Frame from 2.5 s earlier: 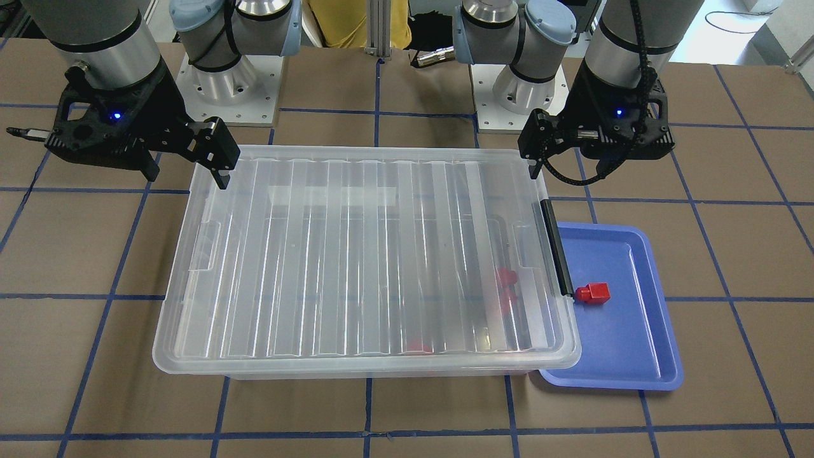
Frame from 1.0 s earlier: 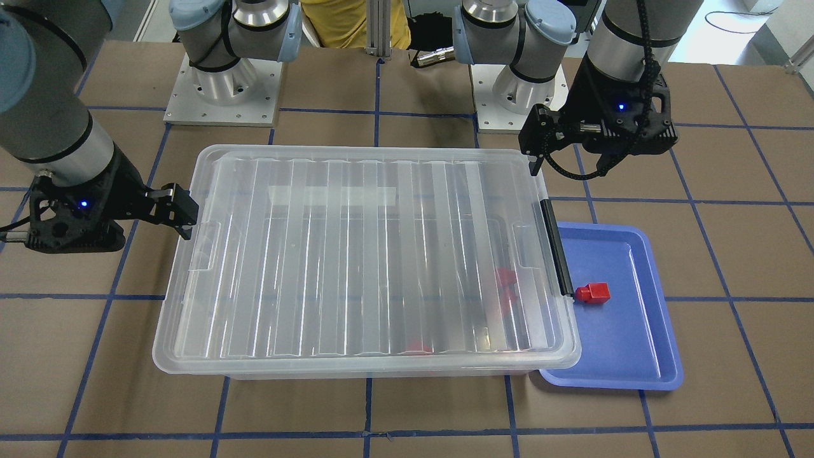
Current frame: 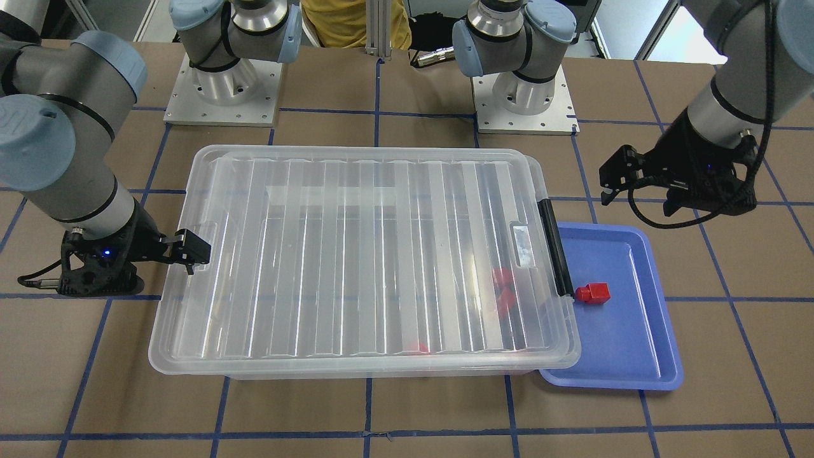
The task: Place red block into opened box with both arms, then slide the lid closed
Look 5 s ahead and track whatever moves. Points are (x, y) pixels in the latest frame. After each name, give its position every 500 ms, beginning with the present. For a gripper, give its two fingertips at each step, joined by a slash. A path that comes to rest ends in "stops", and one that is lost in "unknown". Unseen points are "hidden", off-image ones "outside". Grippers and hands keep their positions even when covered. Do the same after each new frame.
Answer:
clear plastic lid: (364, 256) (344, 255) (323, 255) (302, 254) (283, 254) (271, 254) (259, 253) (255, 253) (255, 253) (252, 253) (246, 252)
red block: (591, 294) (591, 294) (591, 294) (591, 294) (592, 294) (594, 295) (596, 295) (610, 292) (628, 287) (642, 276) (651, 258)
robot's left gripper: (661, 212)/(605, 202) (658, 262)/(613, 247) (637, 288)/(597, 275) (625, 291)/(587, 282) (612, 293)/(575, 289) (607, 297)/(571, 296) (604, 298)/(574, 298) (605, 301)/(591, 301) (620, 292)/(617, 292) (639, 271)/(636, 271) (628, 252)/(624, 251)
robot's right gripper: (194, 271)/(137, 274) (176, 273)/(117, 275) (149, 273)/(90, 276) (120, 273)/(61, 274) (107, 272)/(48, 273) (88, 271)/(30, 269) (73, 269)/(14, 266) (73, 268)/(14, 265) (73, 267)/(15, 264) (67, 266)/(9, 263) (62, 265)/(4, 262)

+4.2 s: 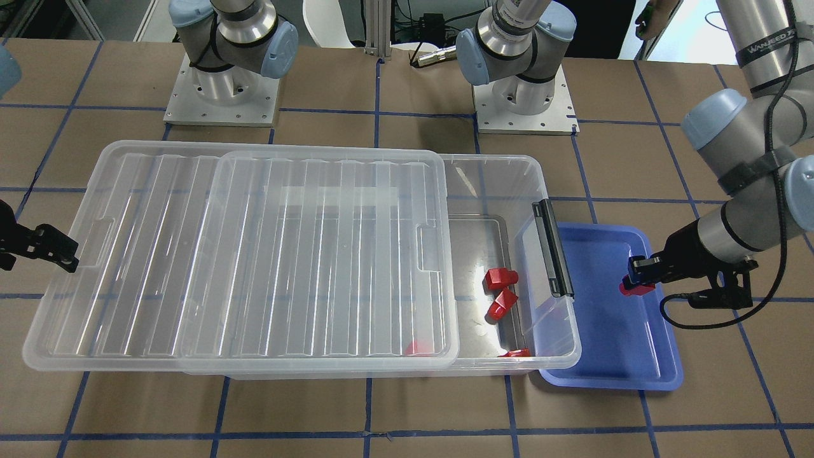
clear plastic lid: (254, 253) (249, 252) (244, 252) (240, 251) stops
red block: (637, 285) (647, 267) (630, 258) (569, 264) (507, 270) (497, 282) (482, 297) (465, 312) (449, 326) stops
robot's left gripper: (627, 286)/(624, 286) (646, 257)/(643, 257) (590, 249)/(586, 249) (527, 253)/(523, 252) (496, 257)/(492, 257) (492, 266)/(487, 266) (494, 272)/(480, 272) (514, 274)/(481, 272) (569, 241)/(512, 239) (608, 192)/(544, 192) (602, 188)/(539, 186)
robot's right gripper: (72, 267)/(14, 264) (64, 266)/(6, 262) (57, 264)/outside (53, 262)/outside (34, 250)/outside (10, 186)/outside (67, 157)/outside (180, 176)/(111, 165) (191, 186)/(122, 172) (96, 191)/(23, 178) outside

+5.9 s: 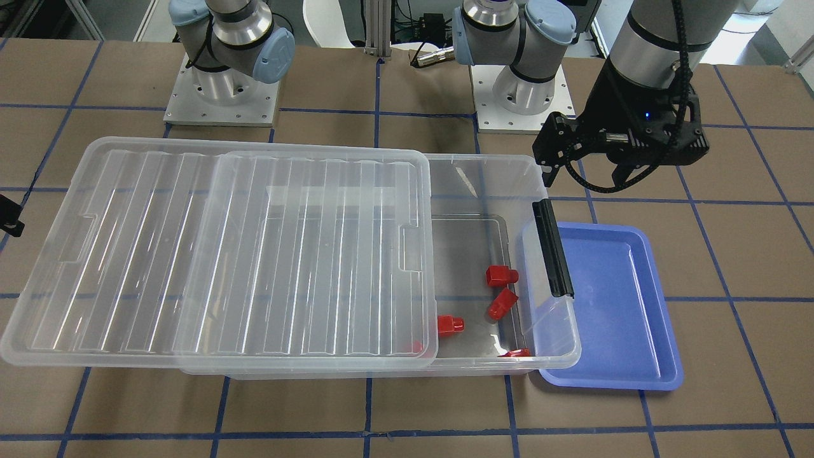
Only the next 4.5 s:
clear plastic lid: (235, 251) (235, 251) (261, 252) (302, 253) (339, 255) (360, 255) (370, 256) stops
robot's right gripper: (16, 230)/outside (37, 242)/outside (63, 249)/(6, 249) (104, 258)/(47, 256) (145, 264)/(88, 260) (171, 264)/(114, 262) (149, 267)/(87, 264) (116, 212)/(43, 208) (167, 189)/(96, 181) (203, 188)/(134, 180)

